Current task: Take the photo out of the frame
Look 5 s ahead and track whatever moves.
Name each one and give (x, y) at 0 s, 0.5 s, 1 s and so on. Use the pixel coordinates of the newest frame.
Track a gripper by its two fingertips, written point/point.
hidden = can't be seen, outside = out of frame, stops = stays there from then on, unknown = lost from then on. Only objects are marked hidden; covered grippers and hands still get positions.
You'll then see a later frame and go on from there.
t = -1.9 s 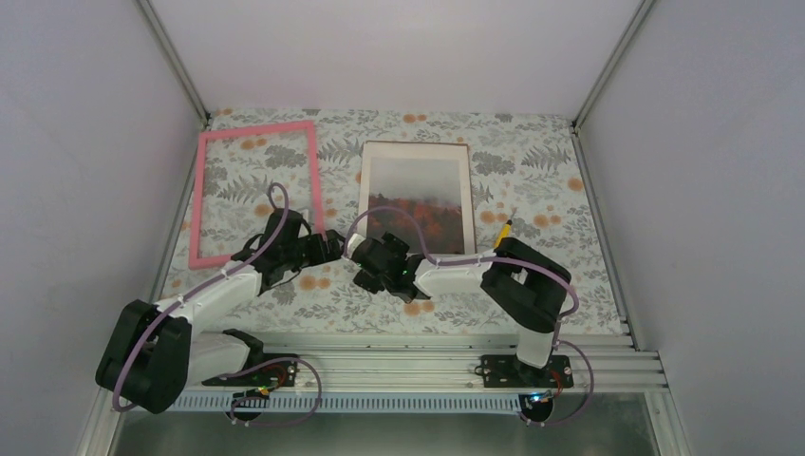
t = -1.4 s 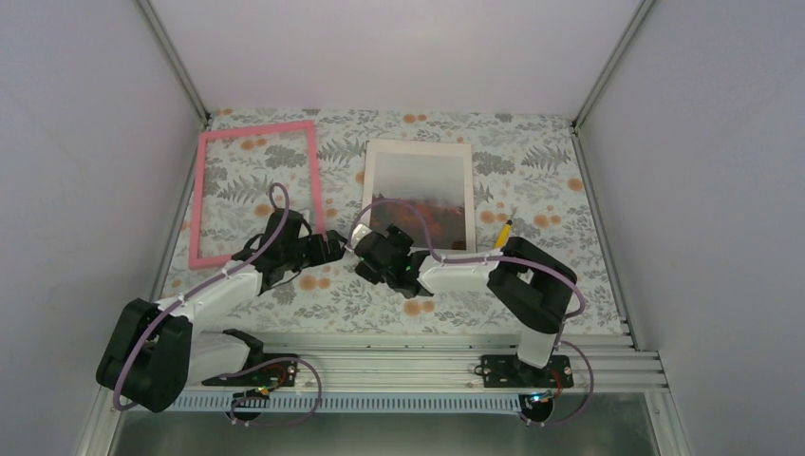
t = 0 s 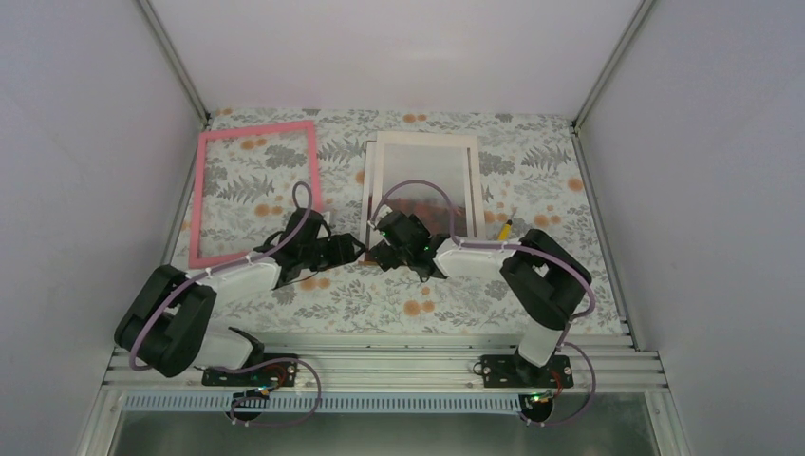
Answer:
cream mat border: (428, 188) (428, 188) (429, 188) (429, 188) (429, 187) (430, 186) (438, 182) (453, 177) stops
yellow screwdriver: (504, 231) (504, 231) (504, 231) (504, 231) hidden hidden hidden (532, 227) stops
robot's left gripper: (345, 254)/(364, 248) (356, 257)/(368, 252) (361, 257)/(370, 253) (362, 259)/(369, 255) (362, 260)/(369, 257) (365, 259)/(372, 256) stops
robot's right gripper: (376, 249)/(405, 225) (379, 249)/(408, 227) (382, 248)/(411, 226) (369, 235)/(399, 215) (369, 239)/(400, 222) (374, 240)/(405, 223) (390, 235)/(422, 219) (410, 232)/(443, 219) (407, 233)/(440, 221) (409, 231)/(442, 220) (397, 237)/(427, 222)

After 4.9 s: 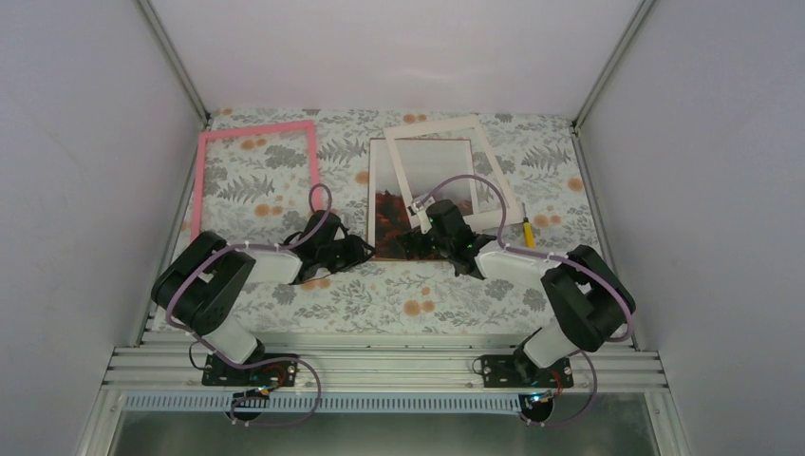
red forest photo: (423, 198) (423, 198) (423, 197) (423, 196) (422, 196) (419, 197) (416, 198) (402, 199) (381, 197) (357, 189) (359, 172)
cream mat border: (454, 174) (454, 174) (454, 174) (454, 174) (454, 174) (450, 176) (447, 178) (438, 178) stops
robot's left gripper: (367, 256)/(375, 251) (371, 255)/(378, 250) (373, 250)/(380, 245) (375, 229)/(382, 224) (380, 210)/(387, 205) (384, 201)/(388, 198) (379, 207)/(379, 207) (361, 202)/(361, 201) (343, 199)/(343, 199) (321, 190)/(321, 190) (295, 174)/(295, 174)

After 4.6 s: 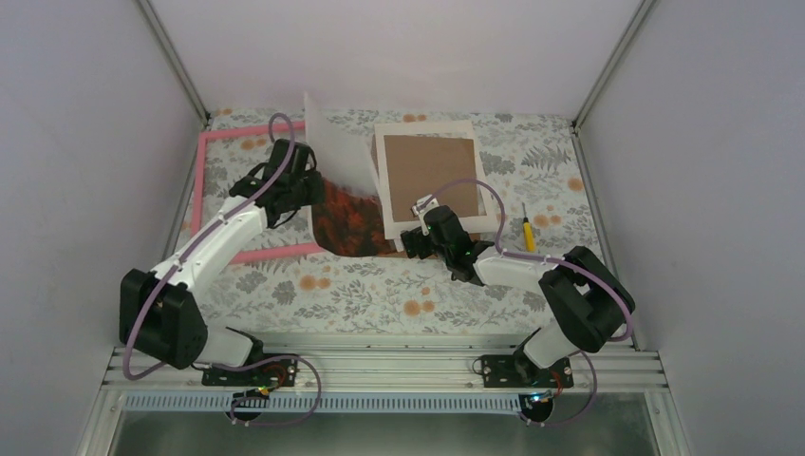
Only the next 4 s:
red forest photo: (350, 186) (362, 167) (374, 147) (404, 134) (420, 173) (421, 197) stops
robot's left gripper: (313, 187)/(313, 187) (292, 164)/(293, 164) (326, 138)/(326, 138) (385, 128)/(385, 128) (382, 183)/(382, 183) (381, 201)/(381, 201) (371, 204)/(382, 200) (309, 192)/(339, 180) (212, 194)/(254, 178)
robot's right gripper: (403, 233)/(434, 218) (408, 224)/(443, 212) (430, 212)/(469, 209) (452, 208)/(493, 211) (453, 211)/(494, 213) (450, 213)/(491, 215) (450, 213)/(490, 215) (469, 204)/(511, 210) (519, 198)/(560, 213)

